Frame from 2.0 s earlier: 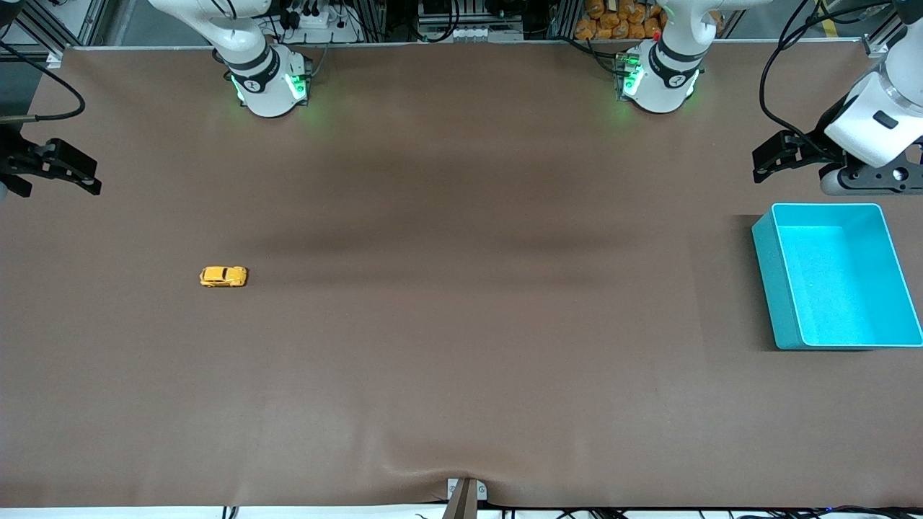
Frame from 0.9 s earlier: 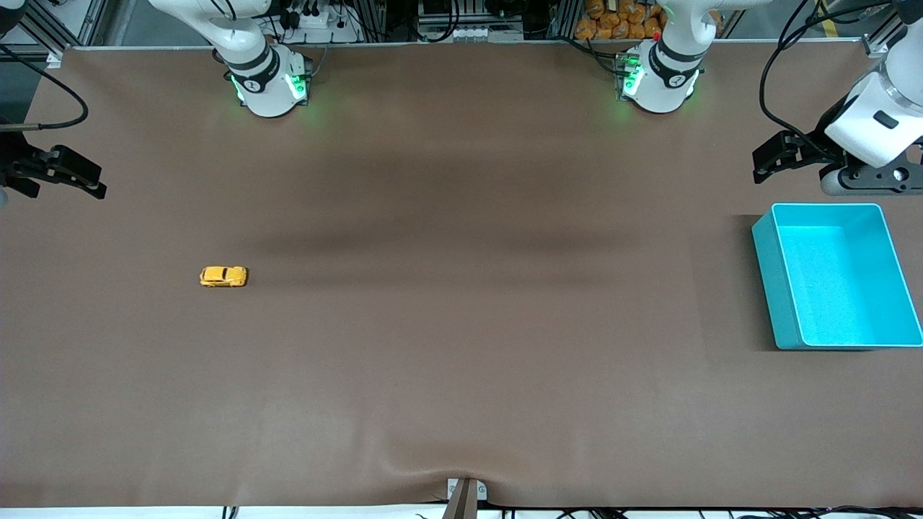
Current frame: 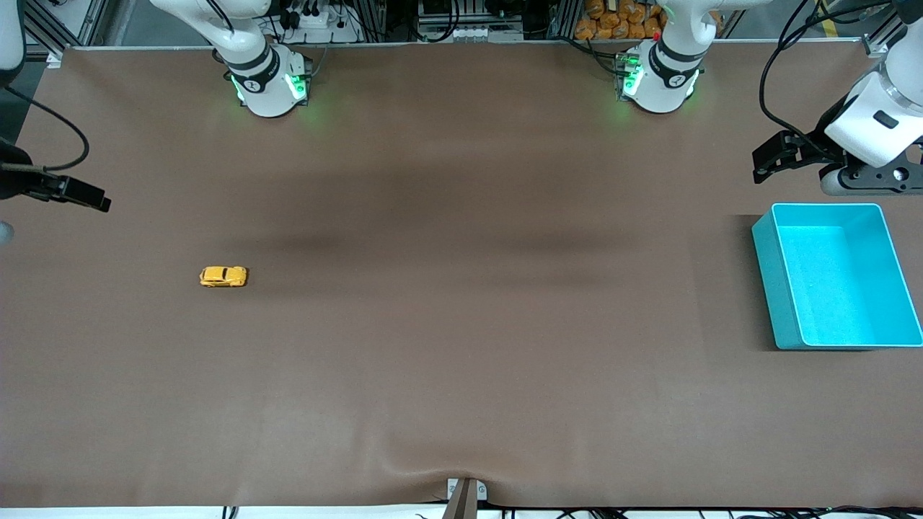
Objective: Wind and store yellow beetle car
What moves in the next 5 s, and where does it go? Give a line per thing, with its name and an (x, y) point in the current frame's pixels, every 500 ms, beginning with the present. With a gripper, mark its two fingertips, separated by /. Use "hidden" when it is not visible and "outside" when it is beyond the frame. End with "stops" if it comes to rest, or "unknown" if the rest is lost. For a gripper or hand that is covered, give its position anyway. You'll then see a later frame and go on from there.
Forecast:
robot's right gripper: (52, 196)/(106, 205) (86, 209)/(131, 228) (123, 215)/(160, 242) (141, 216)/(164, 248) (169, 212)/(169, 252) (197, 228)/(190, 268) (212, 240)/(203, 277) (220, 247)/(213, 280) (220, 254)/(213, 284) (219, 259)/(211, 287) (222, 263)/(216, 287)

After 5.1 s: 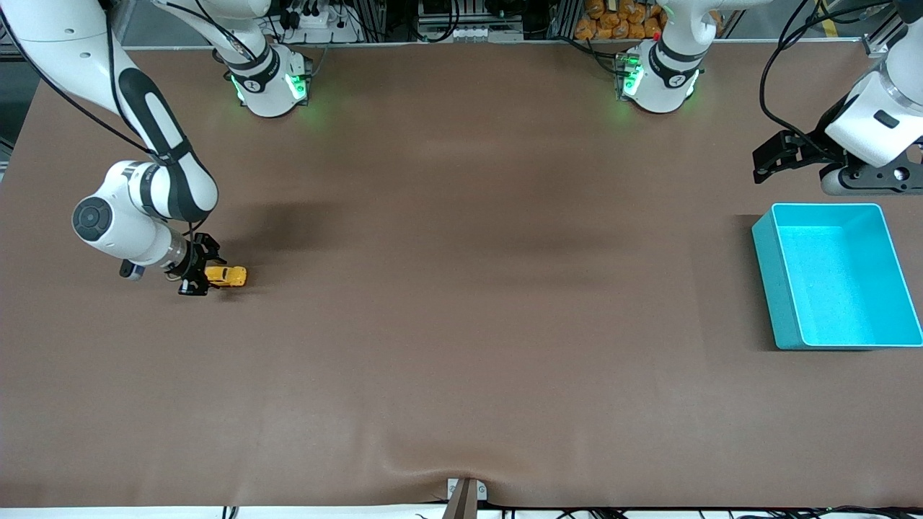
yellow beetle toy car: (224, 275) (224, 275) (222, 275) (218, 275) (206, 275) (195, 275) (188, 275) (181, 274) (170, 274) (160, 274) (158, 274)
robot's right gripper: (222, 263)/(216, 286) (222, 266)/(217, 284) (222, 268)/(218, 283) (215, 268)/(211, 283) (204, 268)/(200, 283) (192, 268)/(188, 282) (186, 267)/(181, 282) (179, 267)/(174, 282) (167, 267)/(163, 282) (156, 267)/(152, 282) (153, 267)/(150, 282)

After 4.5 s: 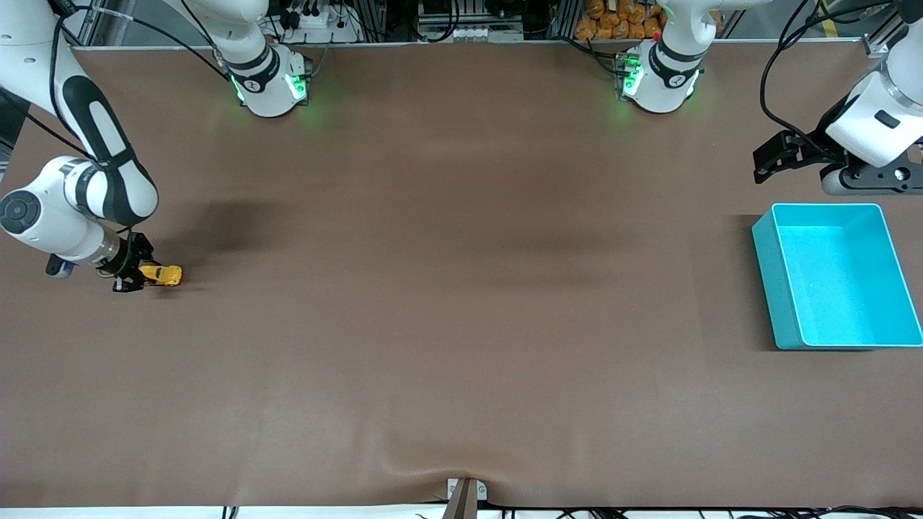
yellow beetle toy car: (160, 274) (158, 274) (173, 274) (234, 274) (308, 273) (513, 264) (673, 245) (726, 237) stops
robot's left gripper: (759, 178)/(819, 178) (759, 178)/(819, 178) (759, 178)/(819, 178) (759, 178)/(819, 178) (759, 178)/(819, 178) (759, 178)/(820, 178) (759, 178)/(820, 178) (759, 178)/(820, 178) (762, 181)/(822, 181) (788, 205)/(841, 197) (755, 207)/(801, 188)
robot's right gripper: (156, 267)/(152, 282) (153, 267)/(150, 282) (153, 267)/(149, 282) (139, 255)/(134, 284) (82, 241)/(76, 287) (78, 239)/(79, 286) (61, 236)/(71, 282) (82, 242)/(96, 287) (88, 234)/(118, 268) (71, 229)/(113, 244) (79, 198)/(129, 204)

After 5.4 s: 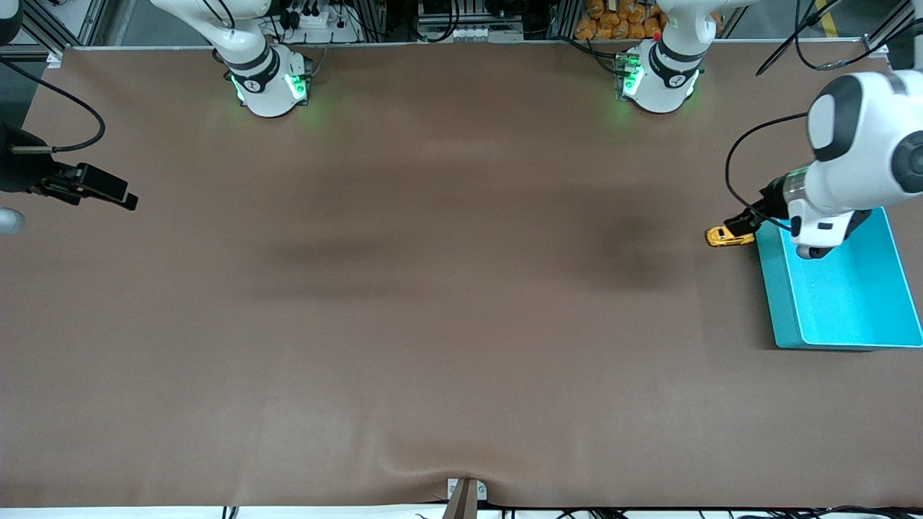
yellow beetle toy car: (730, 235) (730, 235) (730, 235) (730, 235) (730, 235) (730, 235) (715, 238) (712, 258) (755, 284) (801, 296) (826, 290)
robot's left gripper: (729, 224)/(761, 196) (728, 232)/(746, 198) (739, 239)/(743, 203) (735, 247)/(734, 211) (728, 252)/(726, 218) (726, 248)/(724, 223) (714, 248)/(713, 231) (694, 266)/(697, 248) (745, 291)/(753, 274) (806, 307)/(820, 294) (838, 291)/(858, 286)
robot's right gripper: (82, 199)/(133, 203) (50, 196)/(103, 201) (58, 191)/(110, 195) (62, 180)/(115, 185) stops

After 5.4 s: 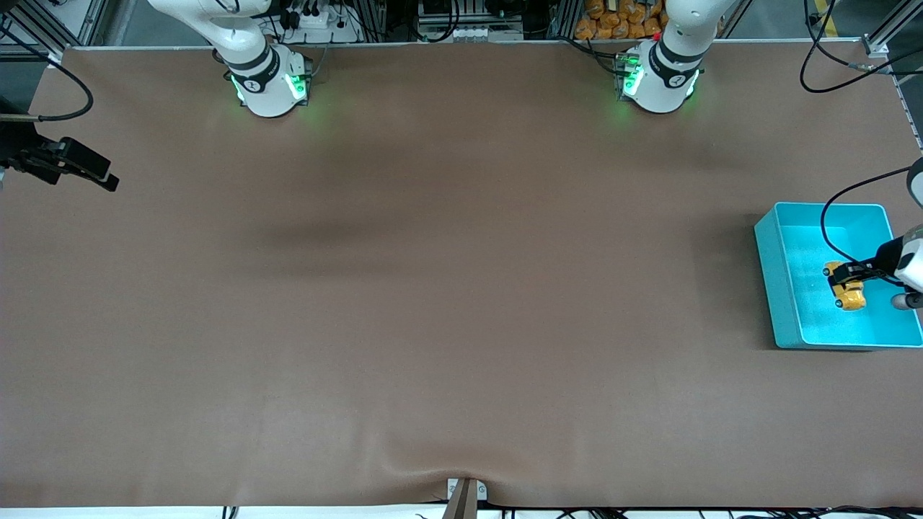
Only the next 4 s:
yellow beetle toy car: (845, 285) (837, 281) (824, 284) stops
robot's left gripper: (832, 283)/(852, 281) (824, 279)/(844, 278) (819, 279)/(842, 278) (844, 289)/(891, 288) (823, 282)/(877, 282) (780, 249)/(836, 248) (781, 186)/(843, 185) (794, 150)/(859, 153) (787, 148)/(849, 152)

